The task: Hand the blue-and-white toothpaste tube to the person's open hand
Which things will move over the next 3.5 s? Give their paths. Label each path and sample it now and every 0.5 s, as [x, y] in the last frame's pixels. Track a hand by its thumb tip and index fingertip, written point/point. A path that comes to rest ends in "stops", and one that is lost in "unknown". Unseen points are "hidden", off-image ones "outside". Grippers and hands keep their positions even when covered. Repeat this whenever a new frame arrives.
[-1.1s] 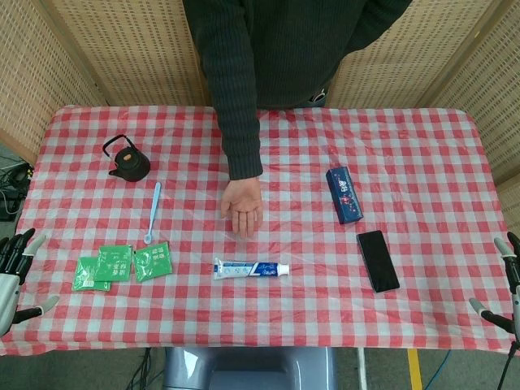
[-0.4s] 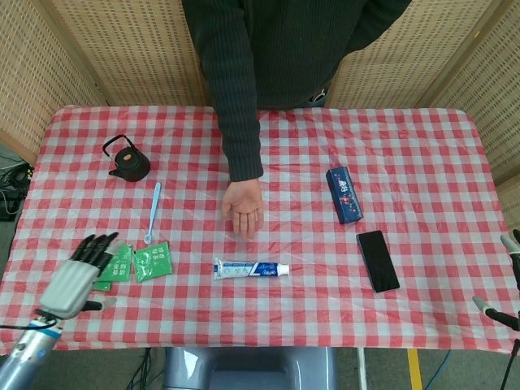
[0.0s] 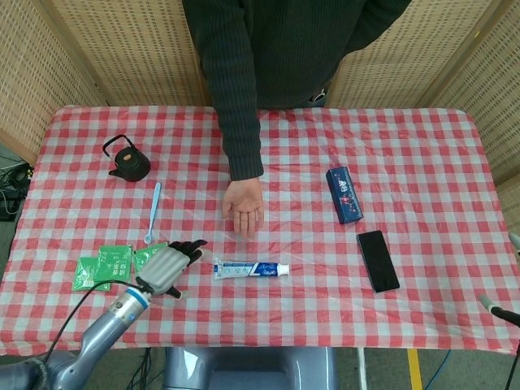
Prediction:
blue-and-white toothpaste tube: [250, 269] [250, 269] [250, 269] [248, 268] [234, 248] [230, 220] [234, 216] [230, 220]
left robot hand: [186, 293]/[205, 249] [231, 284]/[246, 248] [243, 280]/[254, 252] [241, 276]/[250, 254] [226, 257]/[229, 238] [223, 230]/[225, 212] [232, 227]/[238, 187] [193, 223]/[194, 160]

